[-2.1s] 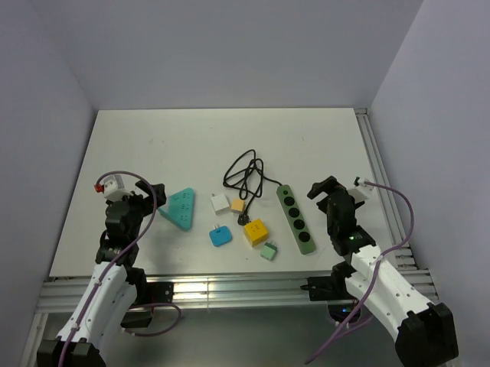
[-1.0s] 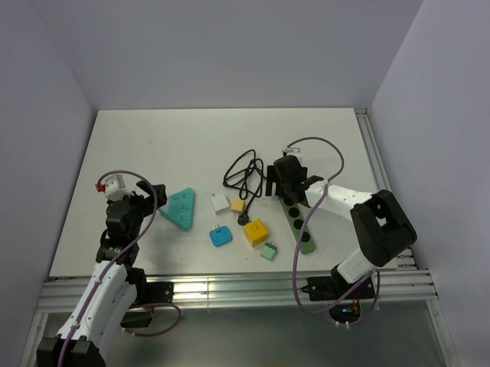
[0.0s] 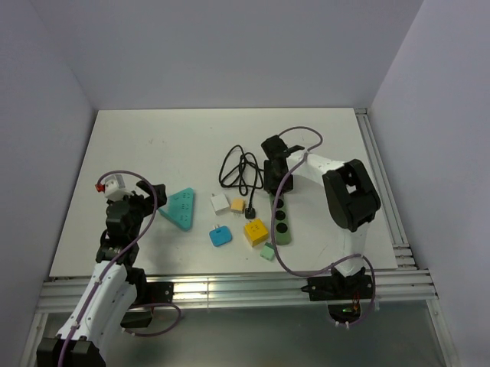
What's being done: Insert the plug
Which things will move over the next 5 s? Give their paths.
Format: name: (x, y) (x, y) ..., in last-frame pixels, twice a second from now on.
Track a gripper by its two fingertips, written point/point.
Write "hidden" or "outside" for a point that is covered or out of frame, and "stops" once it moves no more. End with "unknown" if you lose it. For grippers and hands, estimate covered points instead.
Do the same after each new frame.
green power strip: (279, 212) (267, 171) (268, 179) stops
small orange plug: (238, 206) (238, 206) (238, 206) (238, 206) (238, 206) (238, 206) (238, 206) (238, 206) (238, 206) (237, 202) (236, 194)
robot's left gripper: (142, 195)/(162, 185) (142, 196)/(163, 185) (145, 196)/(165, 186) (149, 195)/(169, 187) (157, 194)/(178, 187) (153, 189)/(174, 183) (154, 192)/(175, 186) (154, 193)/(175, 187) (154, 193)/(175, 187) (160, 192)/(179, 187) (186, 193)/(200, 200)
robot's right gripper: (269, 191)/(282, 191) (265, 151)/(276, 155) (262, 163)/(277, 167) (265, 164)/(285, 168) (250, 180)/(269, 181) (226, 193)/(246, 194) (227, 195)/(247, 199) (229, 198)/(248, 202) (232, 202)/(248, 206) (233, 200)/(245, 202) (228, 187)/(240, 189)

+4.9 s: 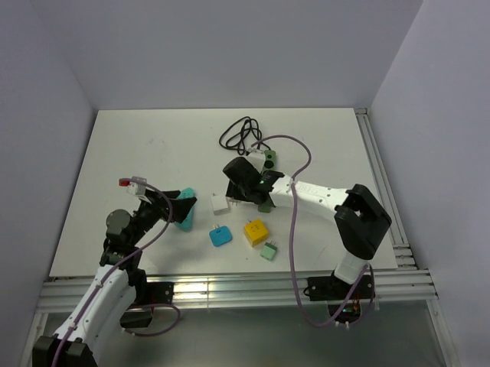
small orange plug: (234, 195) (240, 193) (239, 192) (239, 195) (239, 196) (238, 196) (238, 196) (238, 200) (237, 206) (237, 211) (238, 213)
robot's left gripper: (179, 192)/(195, 198) (184, 194)/(199, 197) (203, 197)/(216, 209) (218, 201)/(233, 210) (223, 192)/(239, 201) (226, 190)/(240, 198) (230, 192)/(239, 197) (234, 197)/(239, 201) (235, 202)/(239, 208) (234, 205)/(237, 212) (235, 208)/(238, 216)
robot's right gripper: (231, 191)/(243, 193) (235, 186)/(247, 189) (237, 184)/(248, 187) (235, 187)/(246, 191) (234, 188)/(245, 192) (233, 189)/(243, 193) (232, 189)/(242, 194) (234, 193)/(244, 197) (235, 200)/(245, 202) (230, 202)/(247, 203) (235, 208)/(250, 208)

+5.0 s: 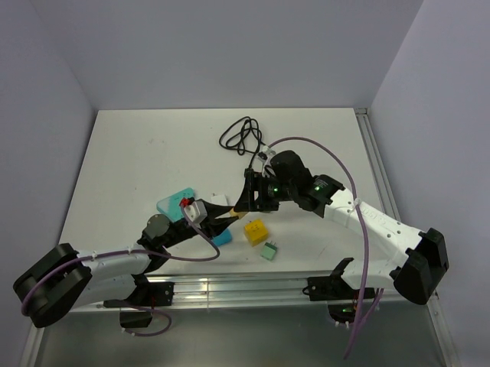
green power strip: (267, 181) (267, 181) (267, 181) (267, 181) (267, 181) (267, 181) (267, 181) (266, 184) (258, 203) (256, 210) (256, 210)
small orange plug: (238, 213) (238, 213) (237, 211) (245, 198) (276, 176) (311, 161) (314, 166) (312, 164) (305, 166) (291, 176) (277, 180)
robot's left gripper: (235, 209)/(238, 216) (235, 209)/(239, 217) (234, 205)/(240, 219) (229, 197)/(242, 221) (246, 170)/(265, 184) (262, 181)/(281, 190) (257, 186)/(277, 192) (259, 193)/(273, 198) (244, 213)/(253, 222) (240, 216)/(248, 227) (239, 215)/(245, 225)
robot's right gripper: (235, 209)/(250, 209) (238, 210)/(247, 210) (236, 208)/(246, 208) (244, 196)/(253, 197) (279, 172)/(290, 175) (313, 157)/(324, 163) (314, 164)/(325, 171) (312, 162)/(323, 168) (304, 163)/(315, 167) (285, 176)/(297, 177) (275, 176)/(286, 175)

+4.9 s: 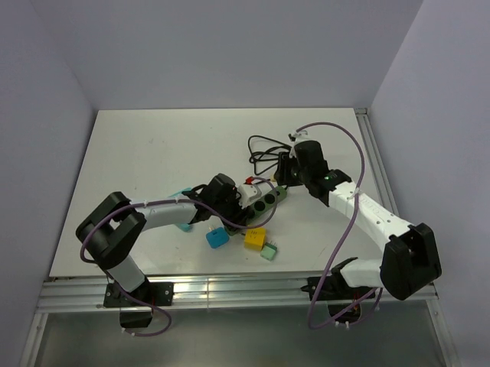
small orange plug: (278, 179) (273, 186) (271, 191) (270, 193) (271, 194) (271, 195) (271, 195) (271, 195) (271, 194) (270, 194) hidden
robot's right gripper: (276, 176)/(287, 175) (269, 185)/(280, 182) (269, 191)/(280, 188) (268, 193)/(279, 190) (267, 191)/(278, 187) stops

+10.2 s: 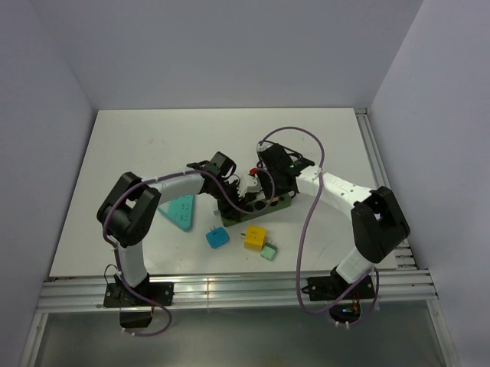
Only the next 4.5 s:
robot's left gripper: (238, 210)/(240, 220) (238, 210)/(240, 220) (238, 209)/(240, 220) (237, 209)/(240, 219) (237, 209)/(239, 219) (237, 209)/(239, 218) (237, 208)/(239, 218) (237, 206)/(240, 216) (235, 198)/(242, 214) (231, 188)/(243, 206)
robot's right gripper: (267, 197)/(277, 193) (267, 197)/(278, 193) (267, 198)/(278, 194) (267, 199)/(278, 196) (266, 199)/(277, 195) (266, 198)/(277, 195) (264, 200)/(285, 195) (276, 192)/(298, 191) (277, 189)/(298, 189) (279, 188)/(298, 188)

